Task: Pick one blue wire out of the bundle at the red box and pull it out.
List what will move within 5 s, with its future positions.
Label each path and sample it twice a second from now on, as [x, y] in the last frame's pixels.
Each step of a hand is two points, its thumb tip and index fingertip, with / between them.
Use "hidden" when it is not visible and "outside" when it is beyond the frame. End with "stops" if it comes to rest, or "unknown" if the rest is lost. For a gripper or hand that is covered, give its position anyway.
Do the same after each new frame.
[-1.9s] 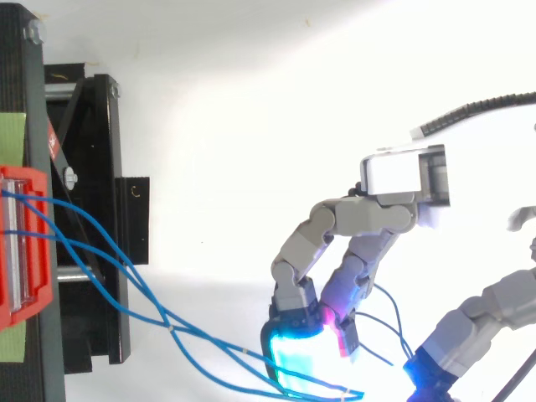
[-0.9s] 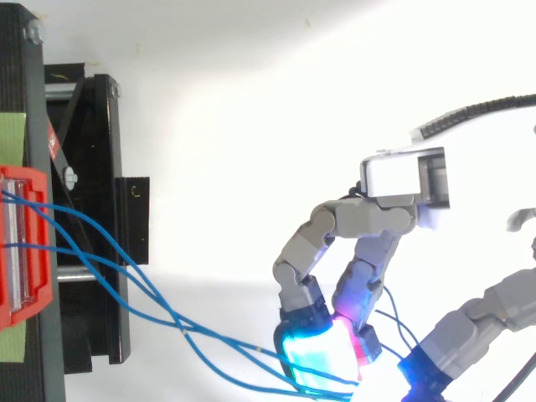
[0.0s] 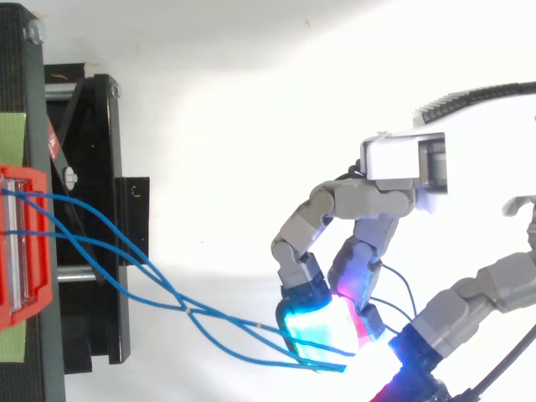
blue wire: [204, 313] [216, 313] [216, 316] [209, 321] [206, 327] [203, 320] [200, 316] [203, 311] [209, 311] [221, 315] [229, 316]
blue wire: [206, 307] [214, 309] [214, 312] [211, 317] [202, 317] [203, 313] [202, 309] [204, 305] [210, 306] [219, 311] [223, 311]
blue wire: [196, 322] [203, 321] [203, 323] [201, 326] [190, 333] [191, 326] [193, 322] [197, 320] [175, 316] [115, 300] [92, 291]
robot hand with glowing fingertips: [351, 392]/[331, 366] [345, 388]/[339, 364] [340, 389]/[339, 368] [348, 397]/[338, 372] [365, 400]/[312, 373] [350, 394]/[322, 370] [346, 389]/[326, 366] [358, 392]/[333, 365] [360, 391]/[340, 364] [357, 389]/[347, 363] [351, 384]/[347, 360]

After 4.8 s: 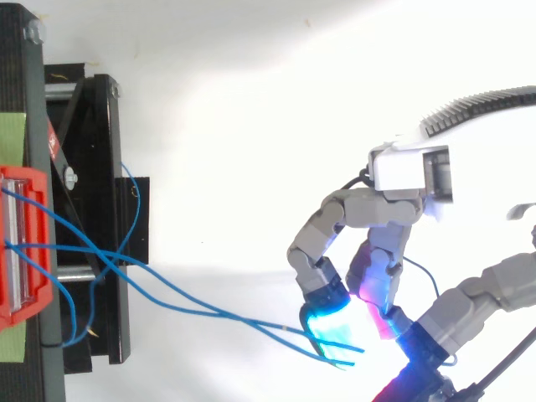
blue wire: [226, 317] [234, 315] [240, 314] [238, 316] [228, 315] [234, 309] [241, 304] [234, 297] [227, 291] [227, 290] [222, 291]
blue wire: [223, 312] [224, 310] [223, 310] [218, 316] [212, 308] [219, 305] [226, 301] [217, 288] [208, 276] stops
blue wire: [90, 291] [94, 290] [104, 292] [126, 303] [110, 290] [115, 292] [121, 293] [122, 288] [122, 283] stops
robot hand with glowing fingertips: [356, 388]/[350, 363] [343, 378]/[343, 356] [337, 373]/[337, 351] [354, 382]/[338, 353] [360, 383]/[331, 352] [354, 378]/[337, 347] [347, 374]/[343, 343] [344, 359]/[337, 328] [342, 347]/[331, 316] stops

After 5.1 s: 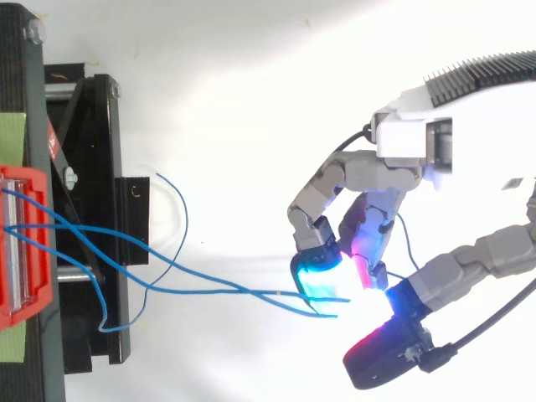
blue wire: [221, 291] [210, 268] [204, 241] [216, 234] [238, 234] [245, 232] [248, 231] [249, 230] [250, 228] [251, 225] [253, 222]
blue wire: [208, 277] [200, 247] [199, 220] [211, 226] [178, 245] [180, 250] [178, 251] [172, 250] [169, 248] [170, 246] [171, 243]
blue wire: [118, 281] [119, 275] [118, 265] [123, 271] [116, 270] [118, 271] [118, 271] [117, 270] stops
robot hand with glowing fingertips: [341, 343]/[327, 313] [337, 303]/[324, 273] [342, 259]/[333, 229] [347, 253]/[335, 219] [356, 256]/[337, 223] [348, 255]/[339, 223] [343, 254]/[341, 221] [341, 254]/[343, 219] [339, 251]/[344, 217] [338, 245]/[344, 214] [336, 238]/[343, 211]

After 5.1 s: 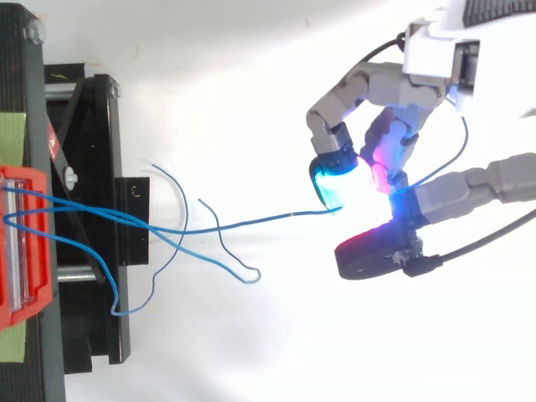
blue wire: [253, 221] [263, 217] [260, 222] [238, 255] [231, 273] [224, 283] stops
blue wire: [171, 243] [181, 242] [177, 254] [156, 307] [159, 317] [149, 323] [147, 321] stops
robot hand with glowing fingertips: [336, 237]/[343, 210] [344, 236]/[352, 207] [338, 243]/[346, 213] [301, 278]/[307, 246] [299, 296]/[304, 266] [295, 307]/[298, 276] stops

